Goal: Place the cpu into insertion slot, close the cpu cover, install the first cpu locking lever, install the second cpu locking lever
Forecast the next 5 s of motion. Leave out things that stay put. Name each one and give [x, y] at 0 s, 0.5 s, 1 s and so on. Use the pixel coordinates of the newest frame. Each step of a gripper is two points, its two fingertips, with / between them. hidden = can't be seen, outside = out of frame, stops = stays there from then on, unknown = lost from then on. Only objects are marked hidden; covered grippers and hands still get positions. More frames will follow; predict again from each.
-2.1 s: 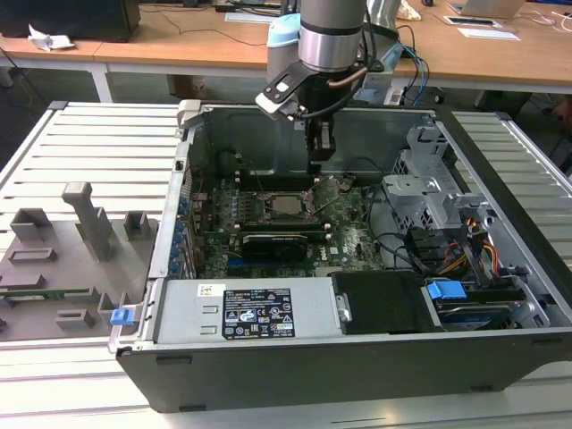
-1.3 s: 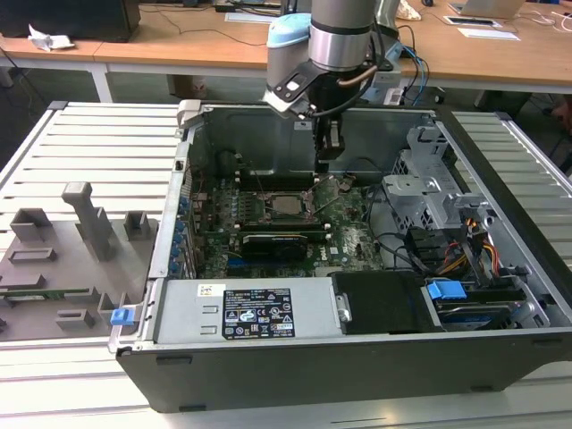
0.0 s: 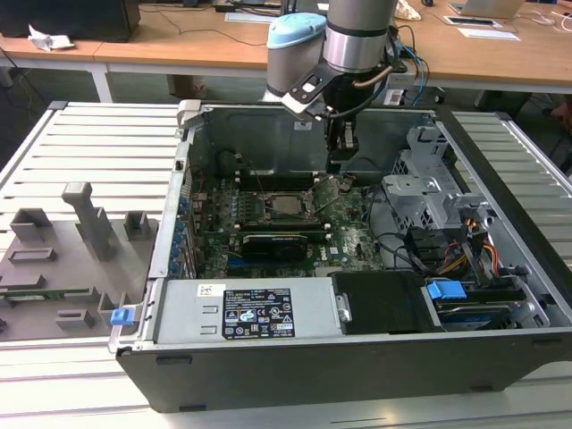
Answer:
gripper: [333, 175]/[333, 174] [334, 178]/[334, 177] [337, 179]/[337, 178] [338, 179]/[338, 179] [341, 180]/[341, 180] [344, 181]/[344, 181] [346, 182]/[346, 182] [347, 186]/[347, 186] [347, 189]/[347, 189] stops

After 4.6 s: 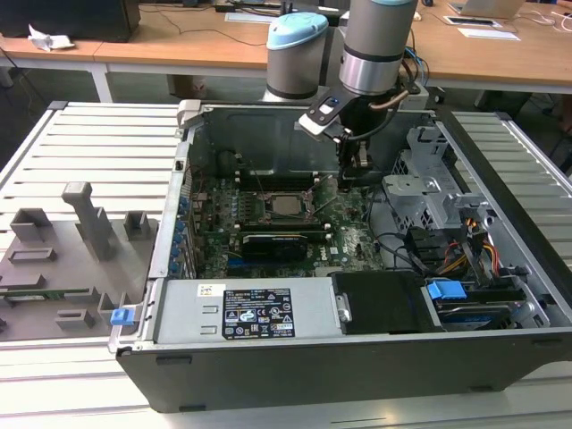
metal CPU cover: [324, 194] [324, 193] [322, 193] [320, 192] [316, 191] [313, 191] [310, 190] [307, 190] [305, 190] stops
gripper: [344, 190]/[344, 189] [343, 190]/[343, 189] [340, 190]/[340, 189] [337, 190]/[337, 189] [333, 190]/[333, 189] [328, 190]/[328, 189] [324, 190]/[324, 189] [320, 190]/[320, 190] [315, 190]/[315, 190] [310, 190]/[310, 190] [307, 191]/[307, 191]

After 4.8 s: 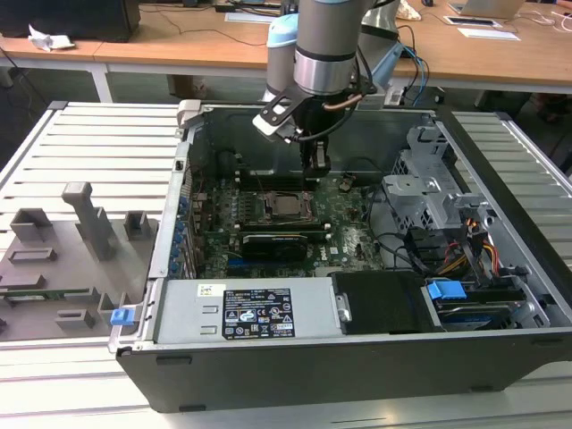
metal CPU cover: [301, 191] [299, 192] [297, 192] [295, 193] [293, 195] [291, 196] [290, 198] [289, 199] stops
gripper: [308, 191]/[308, 190] [304, 194]/[304, 194] [300, 196]/[300, 195] [296, 196]/[296, 196] [287, 196]/[287, 196] [281, 197]/[281, 196] [277, 197]/[277, 197] [275, 200]/[275, 199] [275, 203]/[275, 202] stops

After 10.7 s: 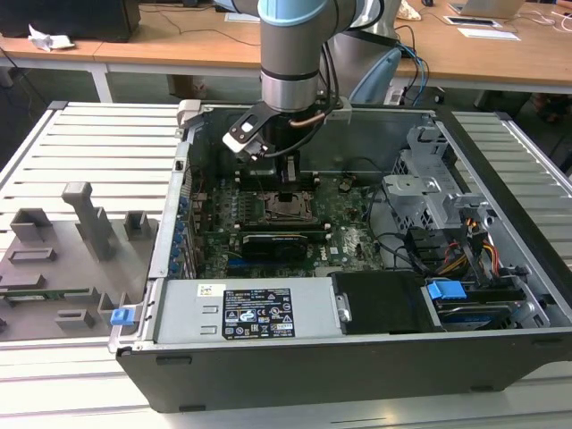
gripper: [285, 203]/[285, 202] [286, 202]/[285, 202] [286, 202]/[285, 202] [286, 201]/[286, 201] [286, 200]/[286, 200] [286, 199]/[286, 199] [286, 199]/[286, 198] [286, 198]/[286, 198] [286, 197]/[286, 197] [286, 195]/[286, 195] [287, 190]/[287, 189]

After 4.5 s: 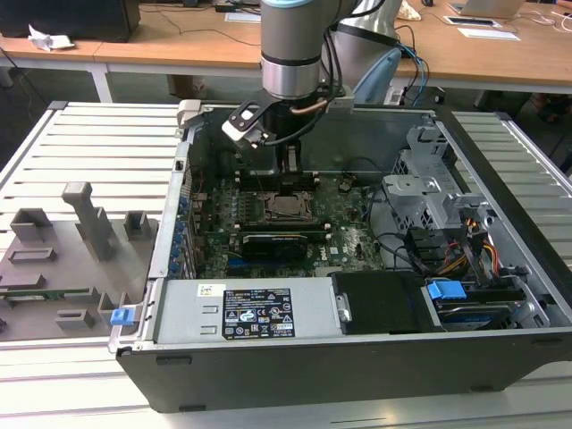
gripper: [286, 195]/[286, 195] [287, 190]/[287, 189] [287, 186]/[287, 186] [288, 181]/[288, 181] [288, 177]/[288, 177] [289, 171]/[289, 170] [289, 165]/[289, 165] [290, 160]/[290, 160] stops

